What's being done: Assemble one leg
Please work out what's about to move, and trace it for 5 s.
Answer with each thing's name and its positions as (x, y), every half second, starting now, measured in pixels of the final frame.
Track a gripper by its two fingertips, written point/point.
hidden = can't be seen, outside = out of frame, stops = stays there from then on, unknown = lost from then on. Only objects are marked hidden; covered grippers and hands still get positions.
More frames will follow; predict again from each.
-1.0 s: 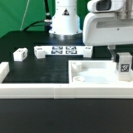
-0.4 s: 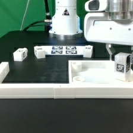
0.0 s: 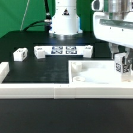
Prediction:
gripper: (118, 60)/(126, 63) (123, 60)/(125, 64) (119, 59)/(128, 67) (115, 60)/outside (113, 61)/outside (111, 62)/outside (118, 62)/(130, 62) (118, 62)/(130, 63) (119, 61)/(129, 63) (123, 61)/(127, 64) (126, 61)/(125, 64)

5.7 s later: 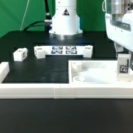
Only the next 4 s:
gripper: (122, 59)/(131, 66) (116, 60)/outside (111, 62)/outside (114, 63)/outside (118, 63)/(130, 64) (119, 62)/(130, 65) (121, 62)/(128, 65) (124, 62)/(124, 65) (124, 61)/(124, 65)

